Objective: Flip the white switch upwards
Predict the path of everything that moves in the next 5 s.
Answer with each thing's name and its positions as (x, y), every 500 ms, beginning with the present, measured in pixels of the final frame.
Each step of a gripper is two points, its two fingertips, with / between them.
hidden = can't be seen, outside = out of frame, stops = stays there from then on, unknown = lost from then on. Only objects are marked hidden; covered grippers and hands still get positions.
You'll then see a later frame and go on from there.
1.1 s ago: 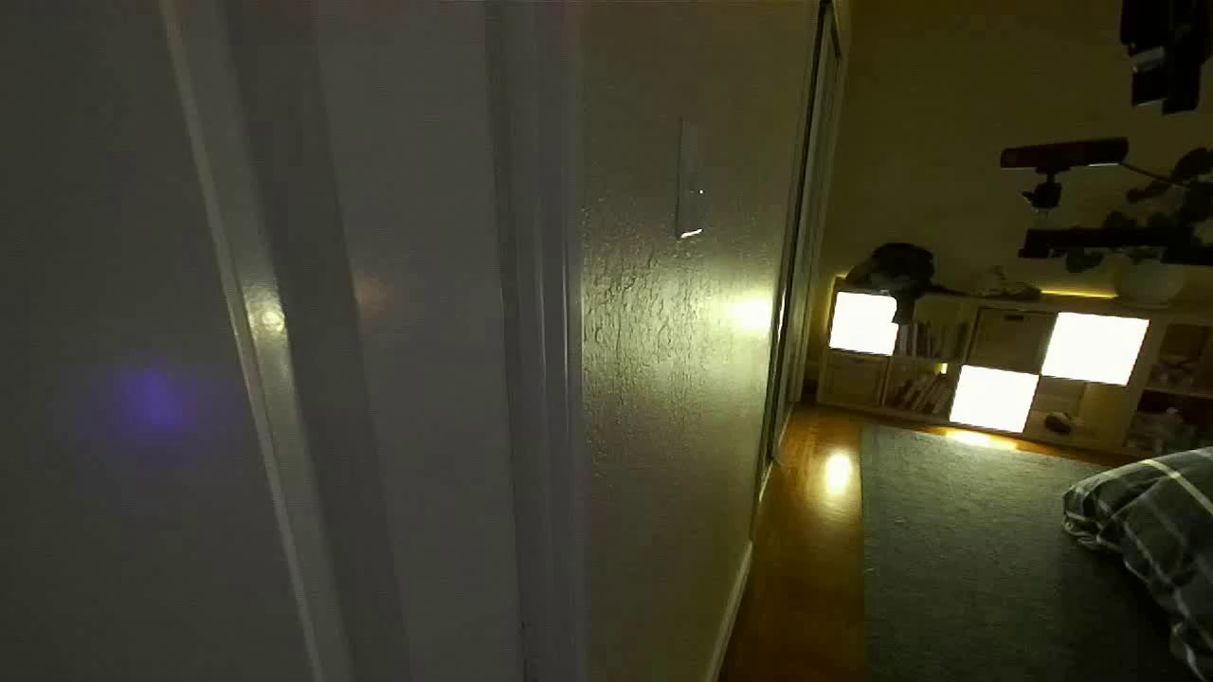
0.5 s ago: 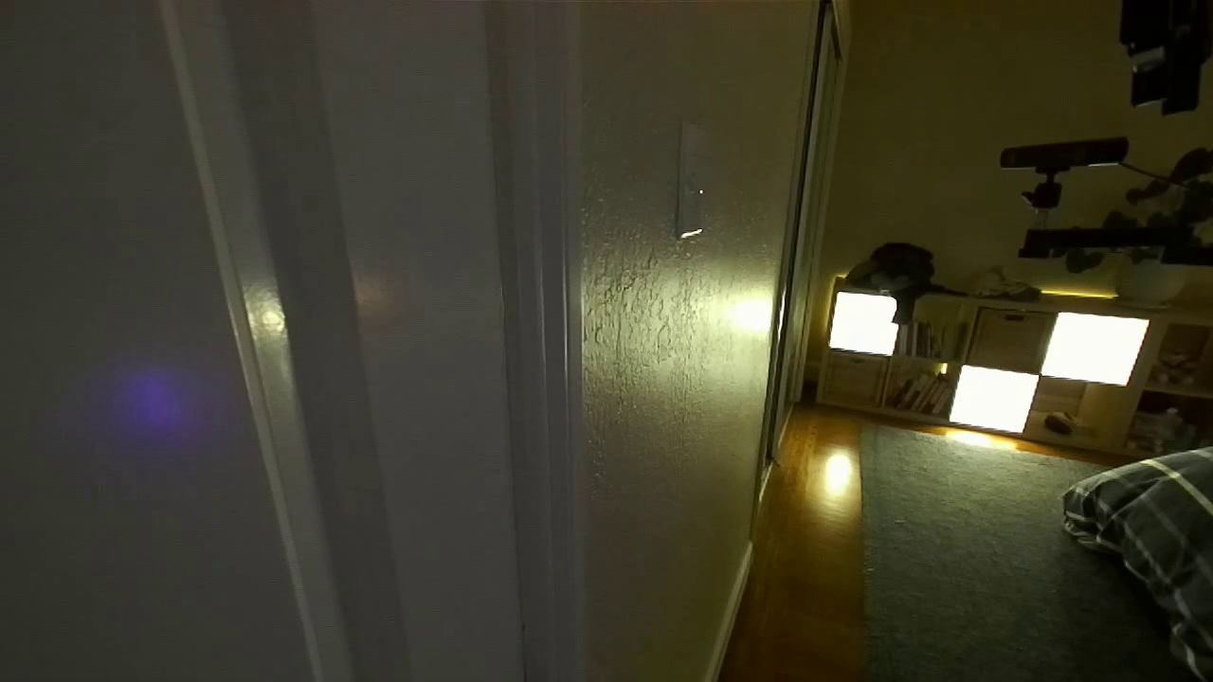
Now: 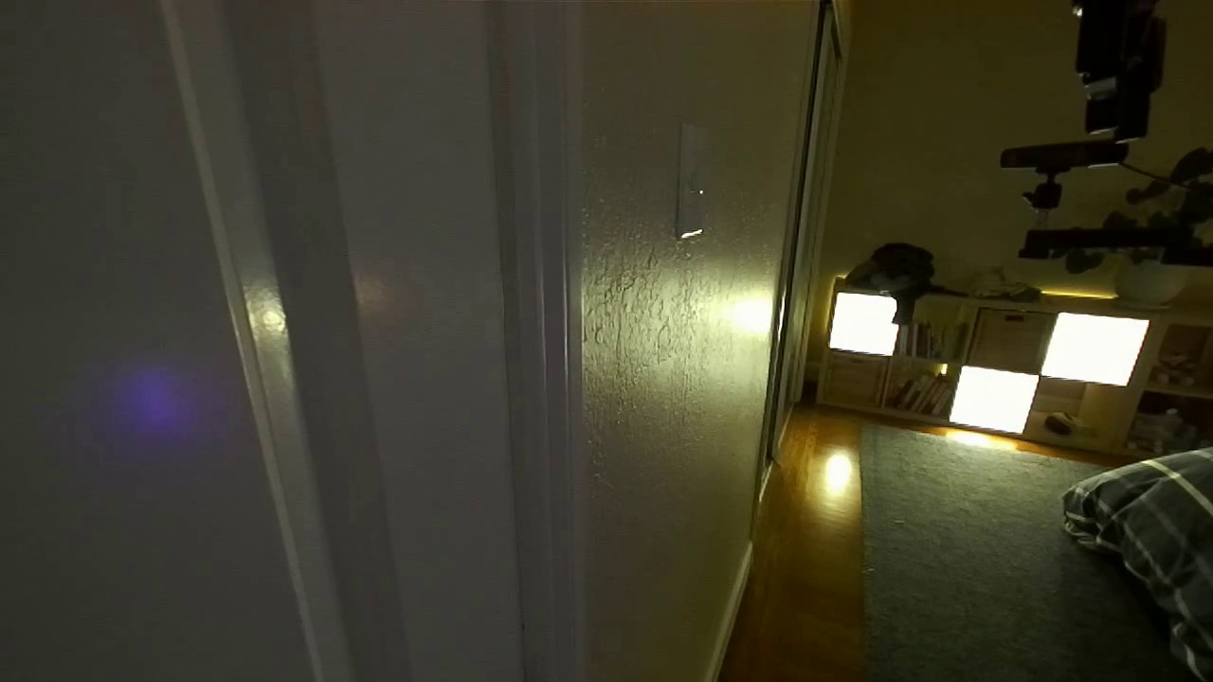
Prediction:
gripper: (1129, 142)/(1103, 134) (977, 198)/(952, 191) (924, 217)/(899, 212) (877, 221)/(850, 216) (801, 230)/(784, 231) (743, 224)/(738, 225) (709, 227)/(708, 227) (701, 213)/(700, 214) (702, 203)/(701, 203) (711, 159)/(709, 159) (721, 179)/(719, 179)

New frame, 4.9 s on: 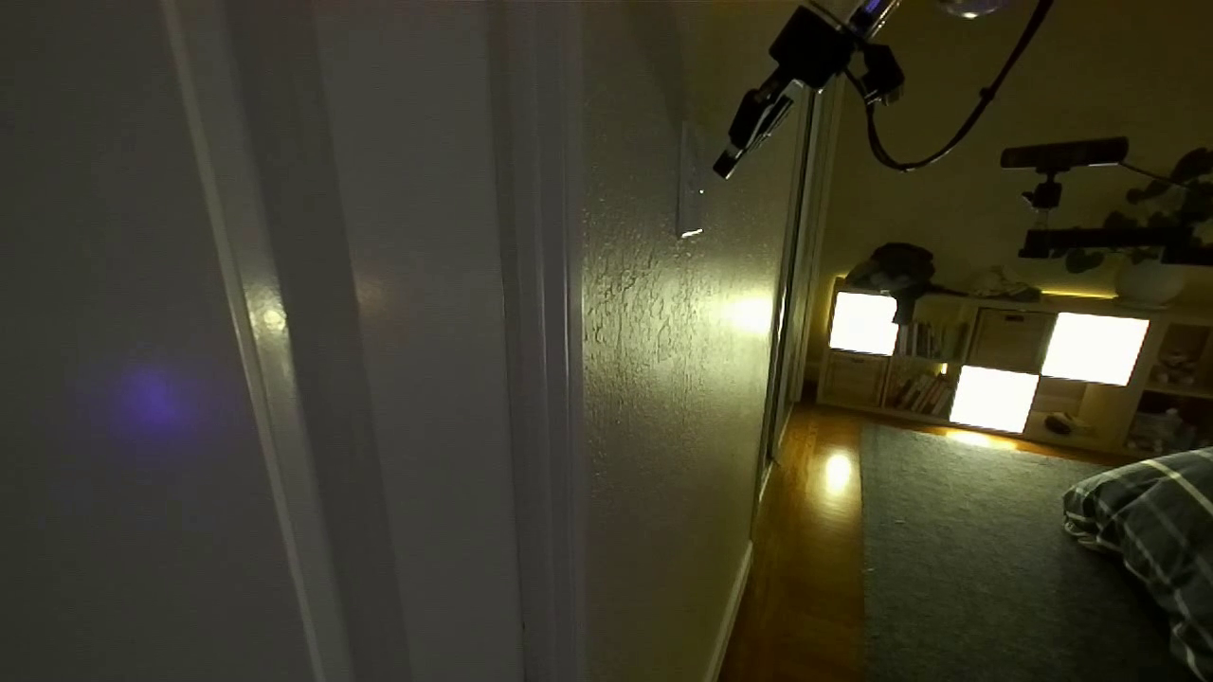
gripper: (720, 174)/(718, 174) (721, 200)/(719, 201) (714, 201)/(713, 201) (712, 200)/(711, 200) (709, 204)/(707, 204) (702, 207)/(701, 207) (703, 205)/(702, 205) (707, 187)/(705, 186) (767, 221)/(765, 222) (854, 252)/(853, 253) (869, 245)/(864, 247)

